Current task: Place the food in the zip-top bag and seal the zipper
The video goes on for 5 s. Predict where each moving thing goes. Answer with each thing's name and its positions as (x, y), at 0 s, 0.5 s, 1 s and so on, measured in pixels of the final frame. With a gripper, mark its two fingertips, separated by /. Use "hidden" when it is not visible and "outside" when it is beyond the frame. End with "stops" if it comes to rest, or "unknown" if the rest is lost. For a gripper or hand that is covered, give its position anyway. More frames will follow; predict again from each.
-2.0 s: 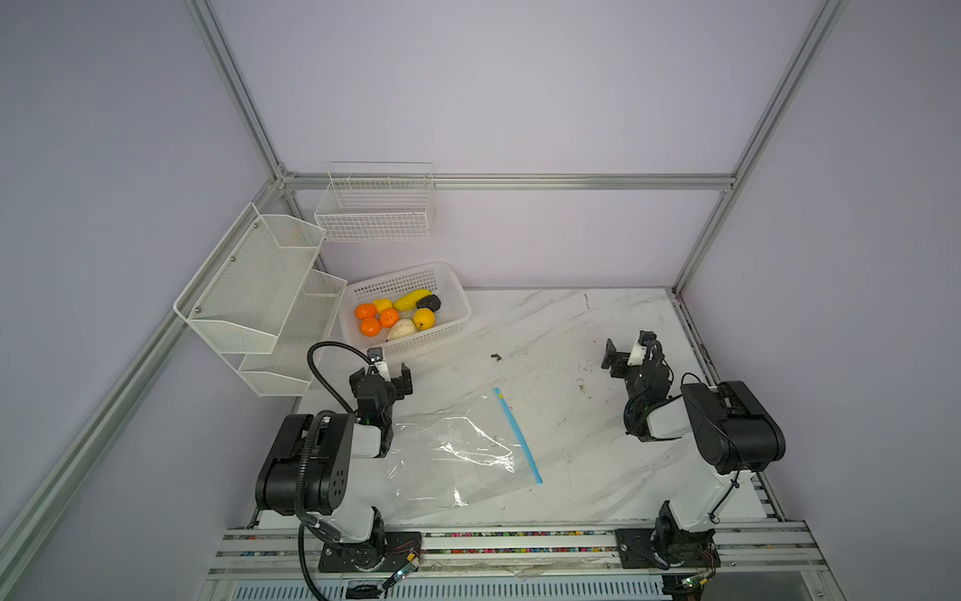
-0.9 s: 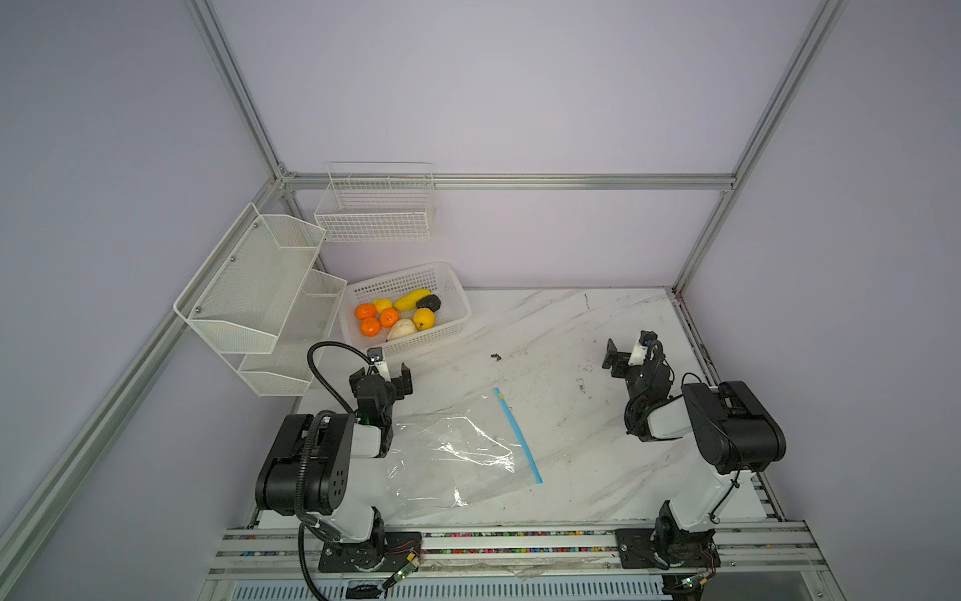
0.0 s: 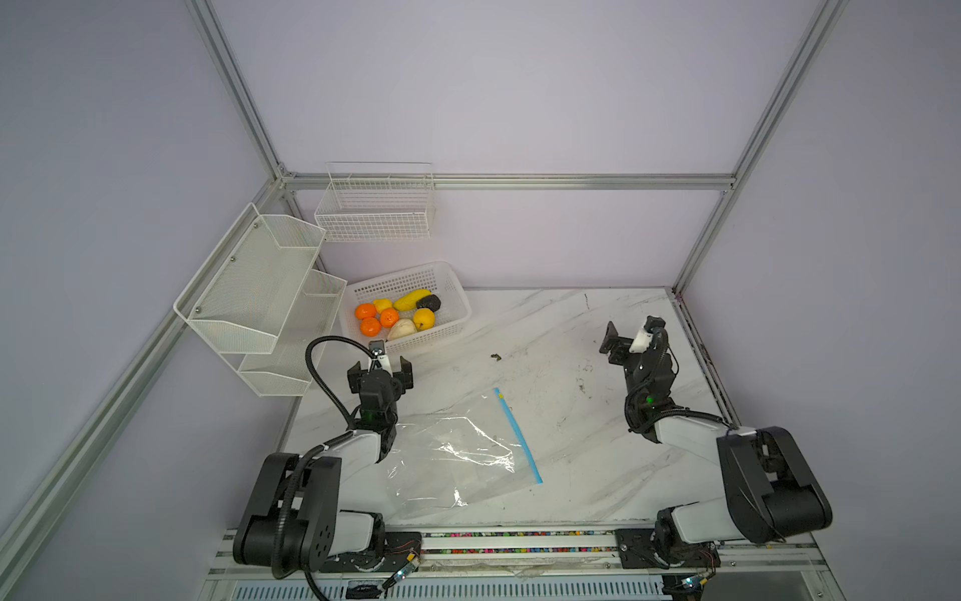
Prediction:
white plastic basket of toy food: (404, 310) (404, 310) (404, 310) (404, 310) (404, 310) (404, 310) (406, 309) (421, 312) (446, 311) (461, 314) (469, 316)
robot's left gripper: (362, 363)/(400, 359) (376, 348)/(411, 336) (390, 331)/(423, 318) (411, 311)/(444, 303) (381, 313)/(414, 300) (381, 320)/(413, 306) (381, 323)/(413, 309) (374, 333)/(405, 316) (370, 332)/(399, 312) (395, 341)/(417, 320) (414, 337)/(435, 317)
robot's right gripper: (612, 325)/(649, 331) (555, 317)/(587, 322) (518, 323)/(548, 325) (492, 305)/(516, 309) (463, 310)/(479, 316) (458, 304)/(466, 309) (463, 305)/(465, 306) (476, 308)/(479, 310) (510, 307)/(512, 308) (522, 317)/(525, 319) (523, 323)/(530, 327)

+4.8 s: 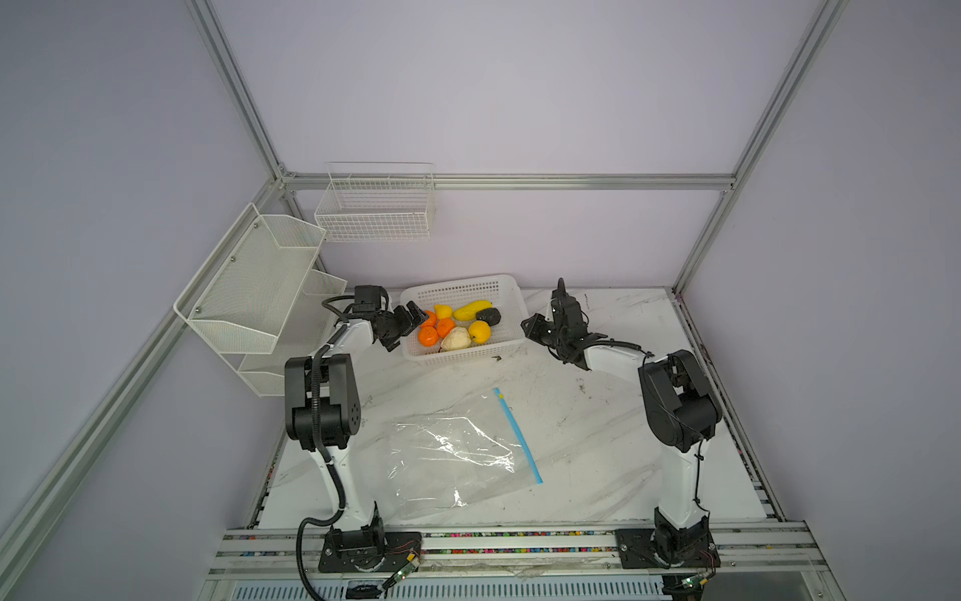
white plastic basket of toy food: (464, 316) (475, 316) (494, 314) (514, 313) (533, 311) (543, 308) (553, 308) stops
robot's left gripper: (406, 337)/(427, 316) (425, 335)/(446, 316) (443, 329)/(465, 312) (457, 328)/(479, 312) (484, 328)/(508, 315) (500, 329)/(524, 316) (507, 326)/(530, 313) (508, 325)/(531, 313) (480, 311)/(506, 300) (455, 335)/(485, 324) (461, 406)/(494, 398)
robot's right gripper: (523, 322)/(528, 324) (526, 318)/(538, 324) (549, 301)/(567, 312) (548, 303)/(565, 314) (576, 311)/(593, 324) (595, 304)/(616, 317) (601, 307)/(621, 320) (604, 318)/(625, 331) (606, 308)/(631, 323) (548, 310)/(575, 315) (509, 376)/(530, 374)

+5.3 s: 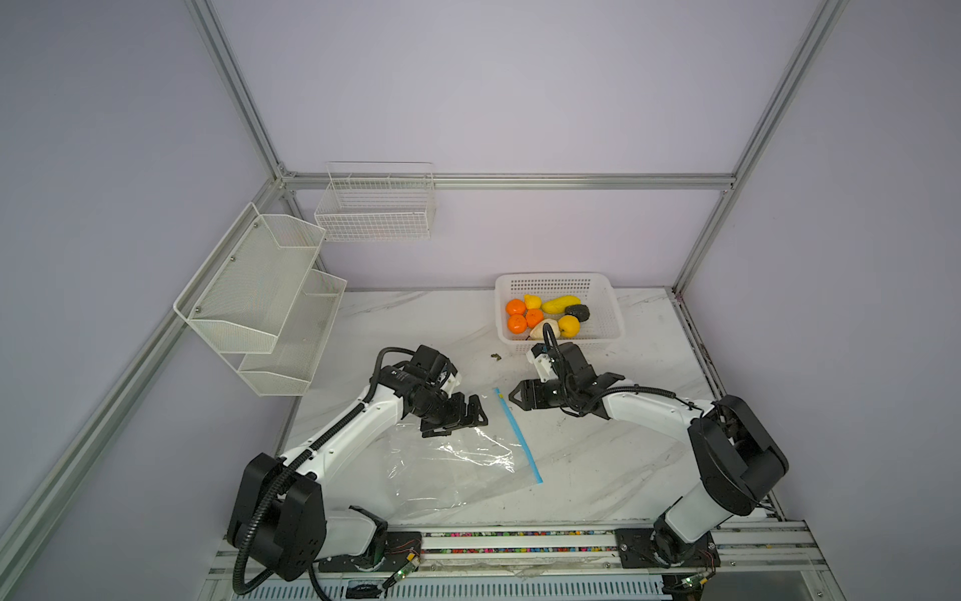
clear zip-top bag with blue zipper: (456, 454) (456, 454) (456, 454) (460, 453) (465, 452) (467, 446) (470, 439) (467, 431) stops
robot's left gripper: (453, 432)/(486, 423) (392, 438)/(433, 425) (378, 448)/(403, 434) (394, 440)/(403, 434) (398, 434)/(402, 431) (401, 429)/(402, 429) (409, 409)/(410, 409) (405, 406)/(421, 397) (444, 393)/(464, 389) (477, 406)/(495, 404) (484, 409)/(501, 406)
robot's right gripper: (510, 397)/(529, 396) (507, 405)/(525, 403) (507, 399)/(526, 396) (506, 405)/(524, 402) (507, 404)/(524, 402) (504, 390)/(521, 389) (507, 390)/(524, 389) (512, 402)/(528, 401) (534, 411)/(548, 413) (537, 421)/(549, 423) (537, 427)/(548, 429)

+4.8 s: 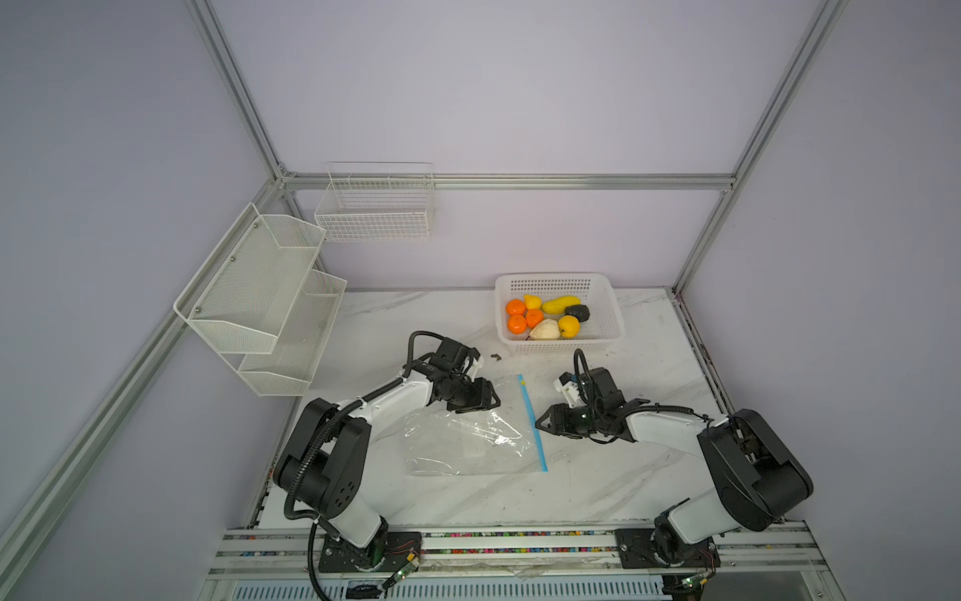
robot's left gripper: (482, 406)/(499, 404) (485, 414)/(501, 411) (485, 418)/(501, 415) (486, 417)/(501, 415) (486, 419)/(501, 416) (507, 410)/(522, 409) stops
robot's right gripper: (537, 425)/(549, 427) (535, 429)/(545, 432) (533, 428)/(543, 432) (532, 426)/(541, 430) (535, 422)/(545, 426) (537, 418)/(546, 423) (535, 417)/(543, 421) (536, 418)/(544, 423) (532, 419)/(540, 424) (529, 418)/(536, 424) (527, 409)/(533, 415)

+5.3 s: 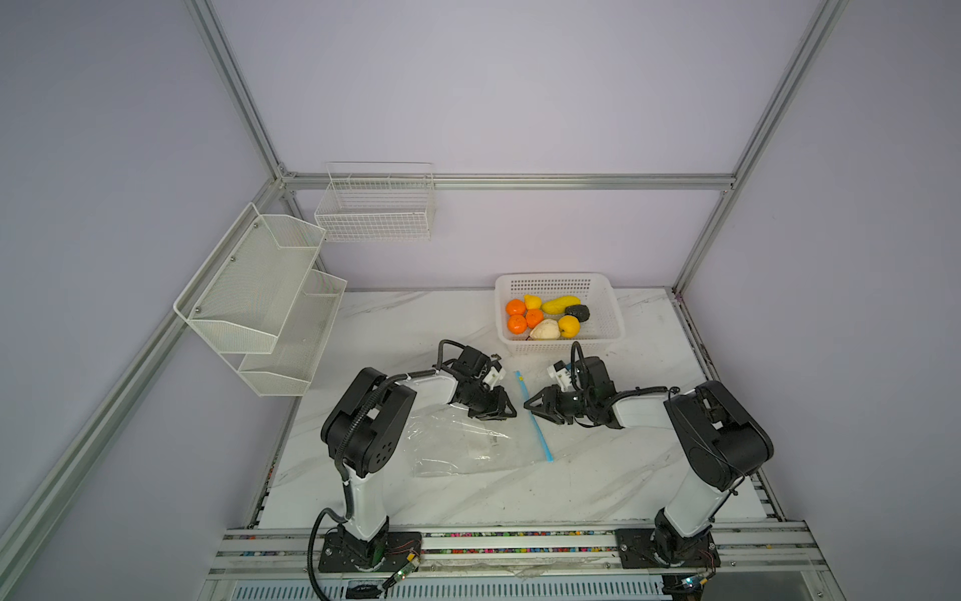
clear zip-top bag with blue zipper: (473, 425) (475, 430) (475, 430) (474, 430) (474, 427) (473, 425) (473, 424) (467, 415) (467, 407) (468, 402) (470, 400)
robot's left gripper: (507, 418)/(516, 416) (508, 420)/(513, 419) (509, 420)/(514, 419) (509, 420)/(514, 419) (509, 420)/(514, 419) (509, 420)/(514, 419) (508, 420)/(514, 418) (507, 398)/(519, 394) (505, 384)/(520, 380) (509, 385)/(524, 383) (511, 389)/(521, 389)
robot's right gripper: (525, 406)/(532, 411) (533, 392)/(541, 398) (526, 397)/(534, 402) (524, 400)/(531, 406) (526, 399)/(532, 404) (527, 418)/(532, 422) (529, 417)/(531, 419) (517, 404)/(518, 404) (511, 403)/(512, 403) stops

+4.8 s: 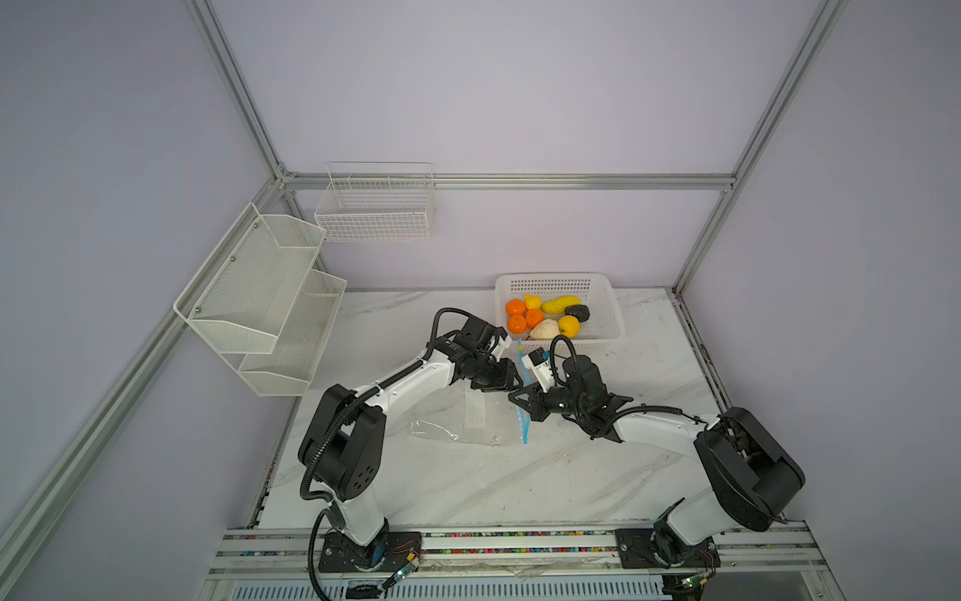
clear zip-top bag with blue zipper: (470, 400) (470, 400) (466, 403) (461, 409) (458, 407) (453, 404) (447, 402) stops
robot's left gripper: (510, 387)/(523, 386) (514, 390)/(519, 390) (515, 391)/(516, 391) (508, 395)/(509, 395) (503, 391)/(504, 391) (499, 384)/(500, 384) (492, 370)/(493, 370) stops
robot's right gripper: (510, 397)/(510, 397) (508, 401)/(508, 401) (506, 401)/(508, 400) (513, 389)/(521, 384) (522, 384)/(531, 381) (524, 355)/(535, 354) (528, 304)/(541, 303) (541, 312)/(561, 310) (570, 300)/(592, 300) (561, 311)/(586, 312) (559, 327)/(585, 327)

